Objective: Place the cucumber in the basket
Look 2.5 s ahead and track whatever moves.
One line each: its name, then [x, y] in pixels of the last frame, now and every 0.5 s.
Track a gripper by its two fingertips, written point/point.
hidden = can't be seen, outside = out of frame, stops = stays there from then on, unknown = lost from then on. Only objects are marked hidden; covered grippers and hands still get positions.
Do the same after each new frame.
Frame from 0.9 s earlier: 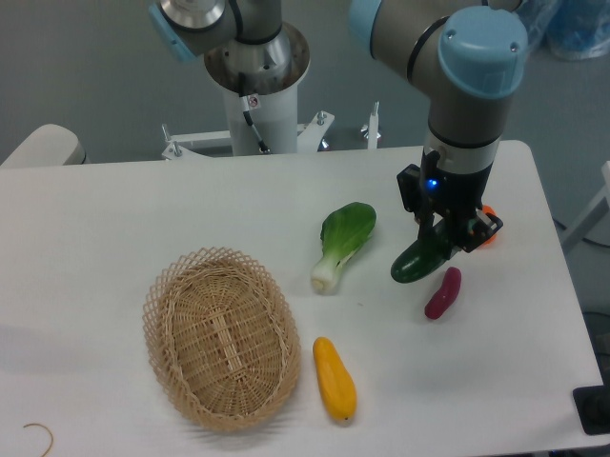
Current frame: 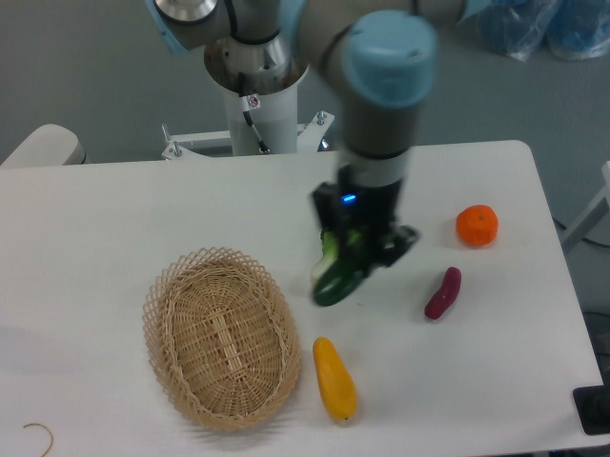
dark green cucumber: [343, 275] [220, 316] [205, 348] [220, 344] [222, 350] [219, 355]
gripper: [372, 265]/[361, 259] [231, 302]/[220, 298] [214, 333]/[202, 332] [230, 331]/[218, 332] [242, 335]/[203, 335] [250, 352]/[192, 353]

